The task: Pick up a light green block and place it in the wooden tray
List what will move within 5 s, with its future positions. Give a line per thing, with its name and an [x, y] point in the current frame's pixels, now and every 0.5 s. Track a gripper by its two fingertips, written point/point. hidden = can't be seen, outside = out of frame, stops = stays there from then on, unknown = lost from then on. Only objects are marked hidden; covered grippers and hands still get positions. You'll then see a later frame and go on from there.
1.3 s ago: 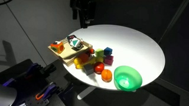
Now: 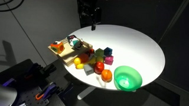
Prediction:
gripper: [93, 31]/[83, 24] [99, 41]/[90, 35] [101, 47]/[92, 42] [100, 47]/[92, 43] [101, 47]/[93, 43] [101, 47]/[93, 43] [101, 50]/[94, 46] [103, 51]/[95, 47] [104, 52]/[97, 48] [103, 51]/[99, 49] [104, 48]/[100, 46]

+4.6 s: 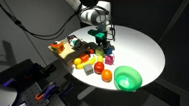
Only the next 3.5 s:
light green block: [100, 52] [99, 49] [94, 48] [88, 48] [83, 48] [79, 49] [76, 52] [76, 52]
gripper: [104, 51]/[99, 48] [104, 48]/[99, 46] [99, 47]/[94, 45] [92, 47]/[87, 45] [87, 46]/[81, 45] [85, 46]/[77, 45] [88, 50]/[79, 47] [86, 53]/[77, 48]

